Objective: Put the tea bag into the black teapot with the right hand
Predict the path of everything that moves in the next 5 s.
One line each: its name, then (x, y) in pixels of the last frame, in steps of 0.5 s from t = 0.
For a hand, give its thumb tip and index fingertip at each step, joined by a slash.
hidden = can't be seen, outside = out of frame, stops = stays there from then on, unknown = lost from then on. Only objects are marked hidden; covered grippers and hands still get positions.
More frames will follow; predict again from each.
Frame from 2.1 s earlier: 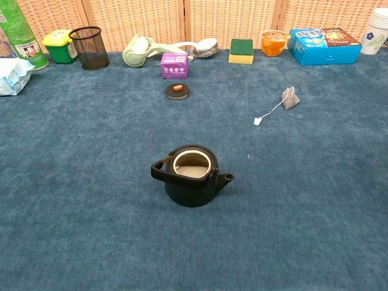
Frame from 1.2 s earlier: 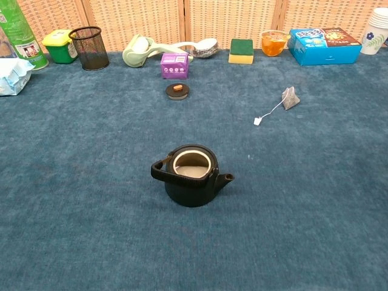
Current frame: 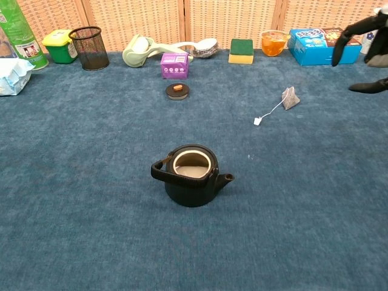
right robot hand: (350, 89)/(334, 65) (308, 93)/(296, 80) (276, 99)/(268, 94) (261, 109)/(254, 105) (259, 117)/(255, 112) (260, 118)/(257, 115) (261, 120)/(259, 117) (260, 121)/(258, 118) (257, 122)/(255, 119) (255, 120)/(253, 118) (257, 115)/(255, 114)

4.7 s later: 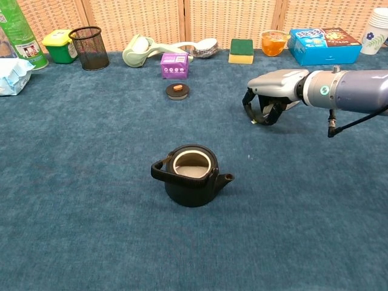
pyramid tea bag with string: (290, 99) (290, 99) (287, 99) (275, 107) (257, 131) (249, 138) (250, 126) (236, 136) (213, 154) (218, 151) (213, 152)
right robot hand: (255, 120)/(253, 118) (259, 111)/(257, 111) (262, 98)/(260, 99) (264, 75)/(262, 77) (269, 52)/(266, 56) (267, 32)/(263, 38) (257, 18)/(252, 23) (240, 18)/(236, 23) (218, 33)/(213, 38) (199, 52)/(194, 57) (185, 49)/(182, 55)

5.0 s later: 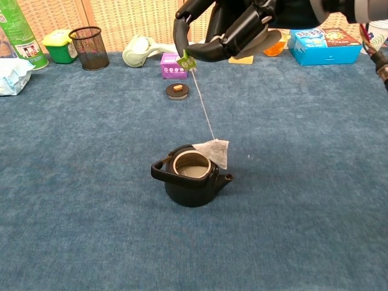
pyramid tea bag with string: (213, 152) (197, 160) (186, 164) (185, 161) stops
right robot hand: (185, 49)/(182, 55) (180, 53)/(177, 58) (178, 59)/(175, 64) (183, 79)/(181, 84) (212, 94)/(209, 99) (250, 108)/(246, 111) (270, 113)/(251, 108) (281, 111)/(244, 101) (272, 99)/(224, 108) (245, 127)/(200, 140) (232, 145)/(193, 157)

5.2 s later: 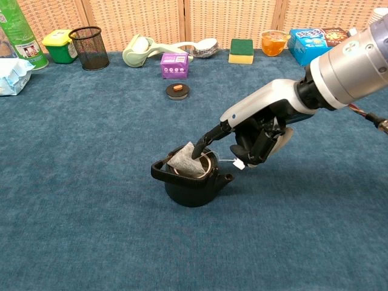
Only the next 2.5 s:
pyramid tea bag with string: (186, 160) (185, 169) stops
right robot hand: (230, 147)/(193, 158) (223, 158)/(188, 168) (226, 133)/(187, 143) (263, 85)/(219, 89) (324, 56)/(281, 47) (387, 35)/(357, 27)

